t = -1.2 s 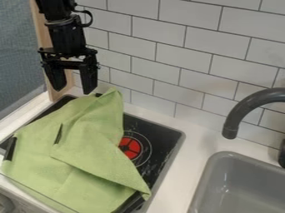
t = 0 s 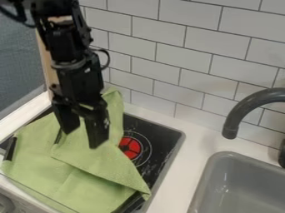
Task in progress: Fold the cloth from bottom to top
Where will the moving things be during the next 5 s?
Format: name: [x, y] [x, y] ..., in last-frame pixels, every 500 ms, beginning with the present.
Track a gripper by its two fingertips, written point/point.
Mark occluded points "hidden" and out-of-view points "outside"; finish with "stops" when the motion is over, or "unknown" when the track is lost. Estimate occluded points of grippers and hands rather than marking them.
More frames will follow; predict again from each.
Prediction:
green cloth: [77, 153] [77, 153] [77, 154] [78, 154] [79, 155] [81, 158] [83, 159] [76, 150] [74, 142] stops
black robot gripper: [70, 132]/[98, 146] [91, 163]/[116, 188] [109, 184]/[132, 211] [122, 192]/[144, 211] [127, 199]/[140, 211] [130, 205]/[137, 211] [132, 202]/[138, 207] [122, 152]/[128, 156] [99, 116]/[105, 119] [86, 111]/[92, 114] [82, 117]/[90, 122]

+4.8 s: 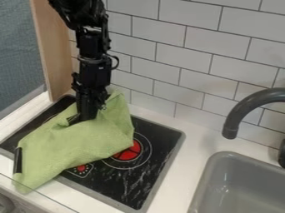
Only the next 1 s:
black robot gripper: [83, 118]/[89, 120] [80, 116]/[92, 125] [83, 105]/[102, 117]

